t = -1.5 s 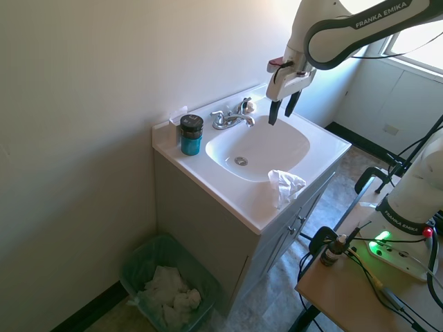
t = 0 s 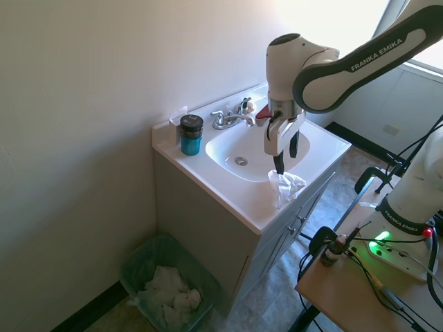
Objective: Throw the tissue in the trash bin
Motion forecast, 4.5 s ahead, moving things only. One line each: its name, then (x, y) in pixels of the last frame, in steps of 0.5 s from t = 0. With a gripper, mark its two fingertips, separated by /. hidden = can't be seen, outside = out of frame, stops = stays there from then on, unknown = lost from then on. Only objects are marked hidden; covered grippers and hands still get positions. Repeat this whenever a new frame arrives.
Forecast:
crumpled white tissue: (285, 186) (285, 186) (284, 189) (284, 189) (284, 184) (267, 182) (217, 185) (176, 202) (169, 211) (174, 212)
gripper: (293, 155)/(282, 171) (295, 171)/(284, 186) (290, 179)/(279, 194) (287, 181)/(280, 190) (284, 182)/(282, 185) (277, 169)/(277, 169) (225, 169)/(225, 169) (175, 193)/(175, 193) (169, 202)/(169, 202) (180, 197)/(174, 203)

